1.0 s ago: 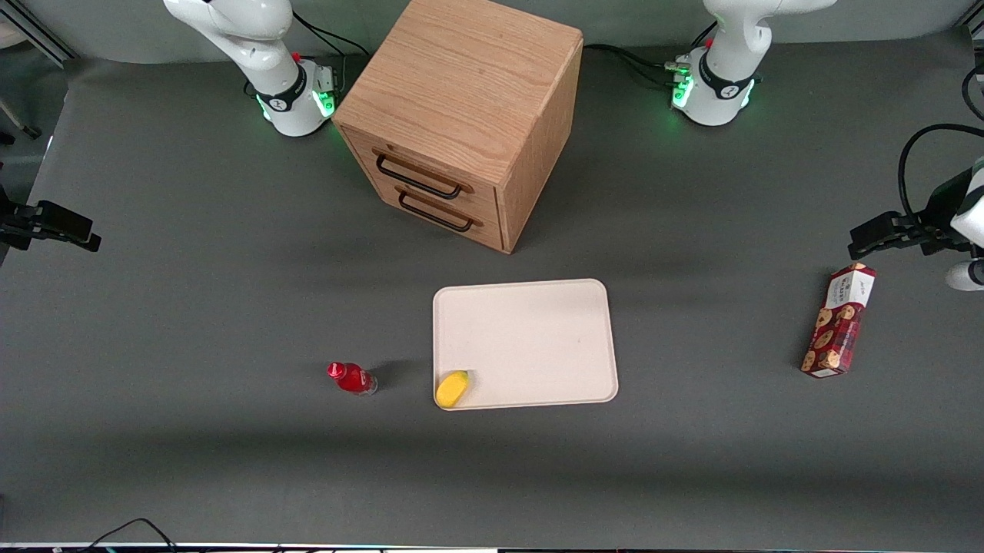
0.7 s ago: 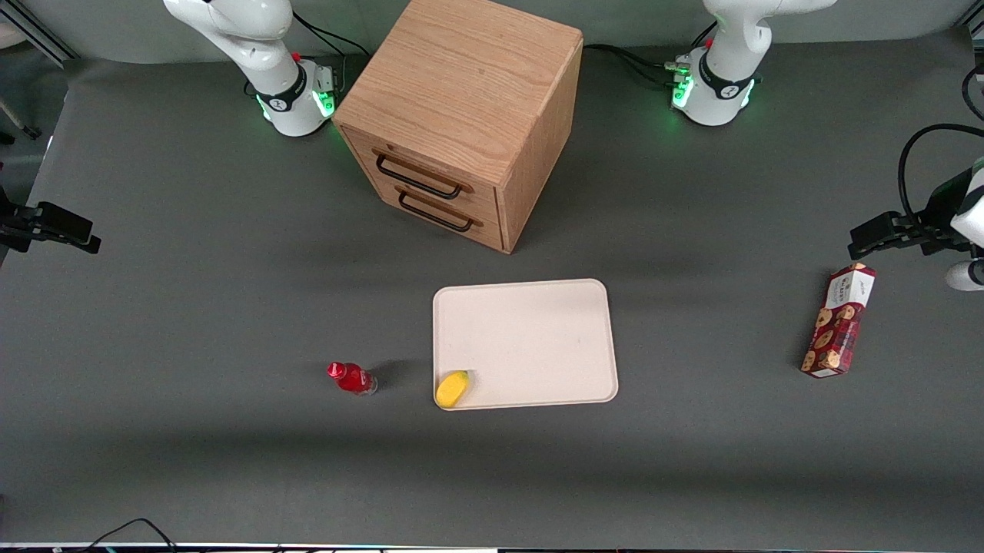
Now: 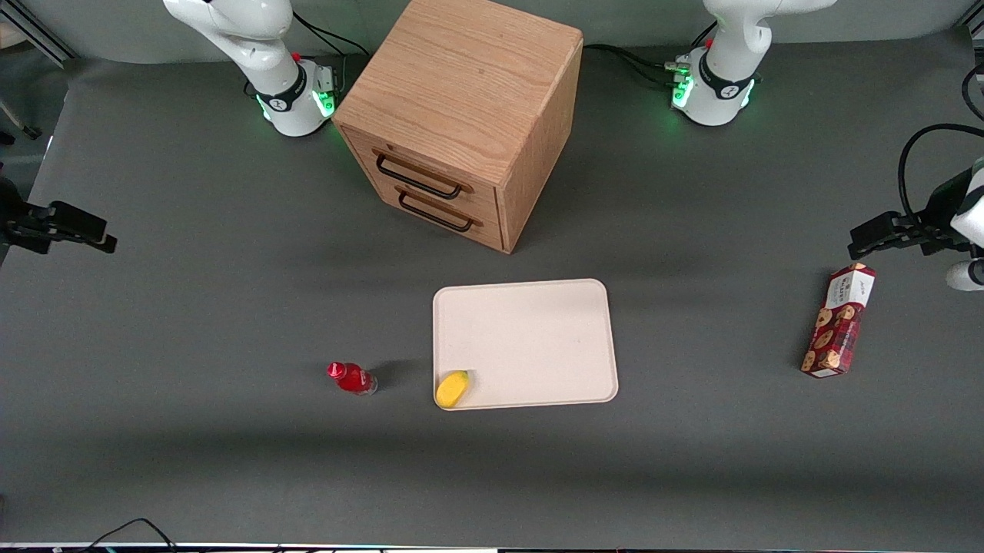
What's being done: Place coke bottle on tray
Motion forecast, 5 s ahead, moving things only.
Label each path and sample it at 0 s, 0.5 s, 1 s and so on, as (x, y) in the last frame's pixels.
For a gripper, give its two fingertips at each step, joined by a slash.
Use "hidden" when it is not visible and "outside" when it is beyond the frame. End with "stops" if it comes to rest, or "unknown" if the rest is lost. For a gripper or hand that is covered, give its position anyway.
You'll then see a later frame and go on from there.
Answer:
red coke bottle: (352, 378) (352, 378) (352, 378) (352, 378) (352, 378) (352, 378) (345, 374) (371, 338) (401, 321) (421, 325) (442, 330)
gripper: (55, 248)/(115, 248) (183, 279)/(240, 278) (276, 327)/(328, 329) (303, 367)/(350, 368) (314, 370)/(359, 371) (332, 371)/(349, 372) (327, 369)/(344, 370) (329, 324)/(347, 328) (410, 295)/(428, 301) (438, 327)/(453, 334) (437, 326)/(452, 332)

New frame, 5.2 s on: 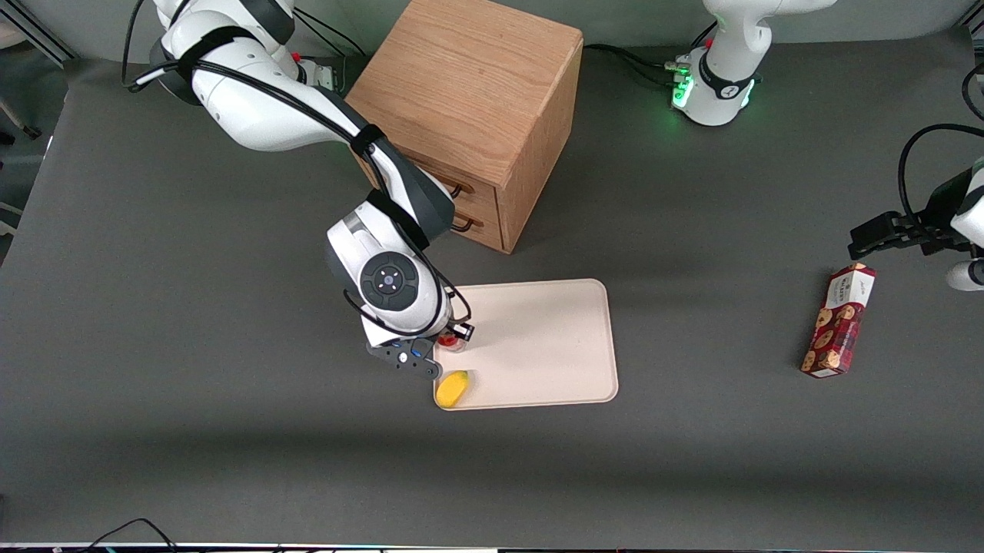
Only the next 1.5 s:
gripper: (438, 325)/(453, 331) (423, 322)/(464, 339) (300, 317)/(352, 335) (120, 317)/(179, 324)

